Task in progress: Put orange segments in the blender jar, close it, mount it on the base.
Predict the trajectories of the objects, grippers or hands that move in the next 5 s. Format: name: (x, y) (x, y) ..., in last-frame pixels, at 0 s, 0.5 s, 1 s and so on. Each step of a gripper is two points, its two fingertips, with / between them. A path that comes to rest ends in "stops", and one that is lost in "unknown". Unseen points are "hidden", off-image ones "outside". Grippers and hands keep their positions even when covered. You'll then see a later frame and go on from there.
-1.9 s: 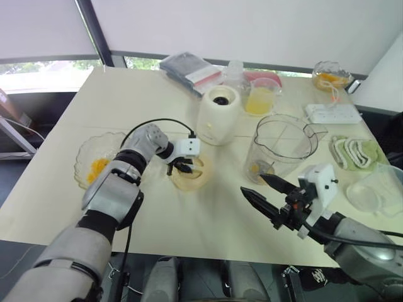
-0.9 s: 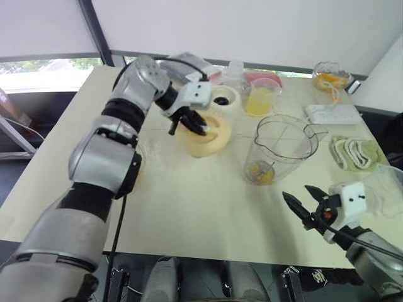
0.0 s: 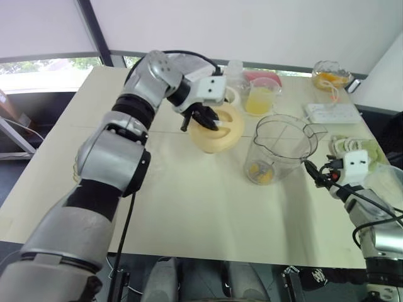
yellow blender lid: (217, 128) (216, 128) (213, 126) (213, 126) (217, 116) (212, 100) (201, 111) (185, 109) (183, 109) (203, 97) (237, 107)
clear blender jar: (278, 149) (277, 149) (277, 148) (277, 143) (266, 145) (259, 137) (256, 136) (236, 146) (233, 150) stops
left gripper: (218, 130)/(220, 123) (217, 130)/(219, 123) (215, 130)/(217, 122) (215, 130)/(217, 122) (218, 121)/(220, 112) (213, 103)/(215, 93) (203, 114)/(205, 105) (188, 112)/(190, 103) (186, 112)/(188, 103) (205, 100)/(207, 89) (238, 110)/(240, 100)
right gripper: (304, 160)/(327, 155) (296, 154)/(317, 149) (292, 146)/(313, 140) (292, 139)/(306, 135) (288, 148)/(299, 147) (284, 143)/(293, 143) (281, 141)/(291, 140) (264, 148)/(273, 147) (263, 150)/(272, 149) stops

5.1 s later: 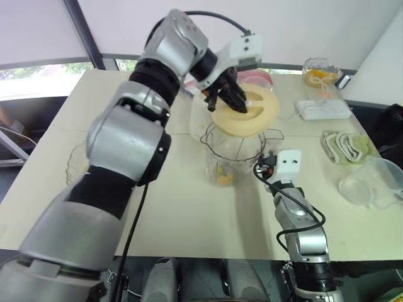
yellow blender lid: (244, 110) (237, 121) (237, 128) (237, 135) (237, 139) stops
left gripper: (246, 113)/(247, 103) (239, 124)/(241, 115) (239, 130)/(241, 122) (239, 137)/(241, 129) (239, 142)/(242, 133) (239, 144)/(241, 135) (241, 142)/(242, 135) (242, 141)/(243, 135) (240, 138)/(240, 129) (236, 130)/(232, 115) (229, 117)/(221, 95)

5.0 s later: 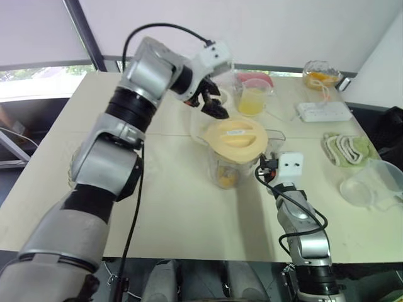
yellow blender lid: (237, 140) (237, 138) (259, 114) (260, 73) (247, 26) (233, 13) (230, 22) (227, 30) (228, 35) (222, 34) (224, 34)
clear blender jar: (234, 152) (235, 152) (257, 131) (255, 98) (243, 63) (228, 54) (226, 60) (223, 67) stops
left gripper: (229, 117)/(221, 95) (214, 83)/(196, 67) (189, 125)/(169, 117) (182, 141)/(162, 137) (179, 146)/(159, 143) (177, 147)/(157, 145) (176, 146)/(155, 144) (174, 145)/(153, 143) (175, 145)/(154, 143) (177, 144)/(156, 141) (180, 139)/(158, 133)
right gripper: (263, 154)/(273, 152) (264, 152)/(274, 150) (287, 132)/(298, 131) (287, 97)/(299, 96) (276, 58)/(286, 57) (262, 47)/(272, 46) (258, 54)/(268, 52) (254, 61)/(264, 59) (253, 67)/(266, 65) (247, 81)/(271, 77) (246, 109)/(274, 102)

